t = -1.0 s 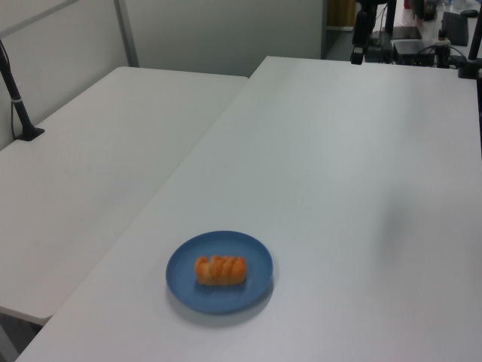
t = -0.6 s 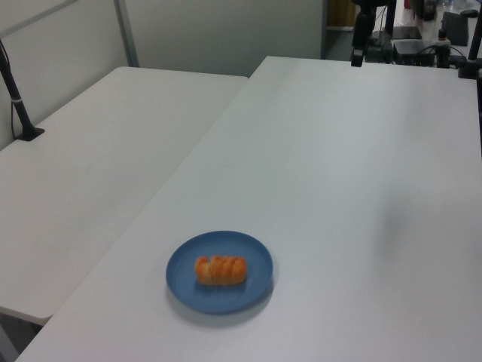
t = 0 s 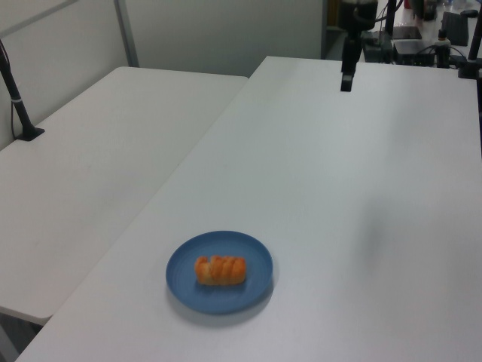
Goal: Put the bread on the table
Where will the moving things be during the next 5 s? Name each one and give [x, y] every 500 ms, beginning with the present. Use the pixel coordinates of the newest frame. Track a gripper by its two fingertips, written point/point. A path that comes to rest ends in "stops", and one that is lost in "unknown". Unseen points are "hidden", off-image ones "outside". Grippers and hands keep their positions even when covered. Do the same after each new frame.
golden twisted bread: [221, 271] [221, 271] [221, 271] [221, 271] [221, 271] [221, 271] [220, 273] [215, 258] [235, 189] [289, 126] [351, 97]
gripper: [348, 79]/[344, 92] [317, 102]/[313, 118] [271, 150]/[264, 172] [245, 196]/[235, 221] [237, 239]/[228, 267] [229, 252]/[221, 282] [228, 266]/[223, 284] [223, 255]/[218, 270] [241, 187]/[235, 200] [292, 123]/[286, 133] [364, 86]/[361, 95]

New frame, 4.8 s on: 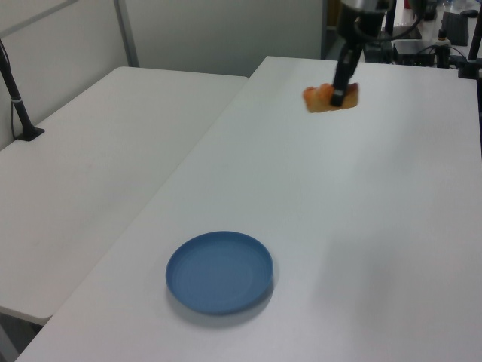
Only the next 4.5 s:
golden twisted bread: [331, 98] [382, 95] [383, 116] [384, 135] [385, 145] [386, 152] stops
gripper: [339, 96]/[335, 104] [389, 92]/[388, 100] [395, 102]/[394, 109] [388, 134]/[386, 142] [388, 150]/[386, 158] [397, 150]/[393, 164] [376, 103]/[370, 117] [369, 65]/[355, 74] [366, 60]/[356, 69] [353, 62]/[348, 73]

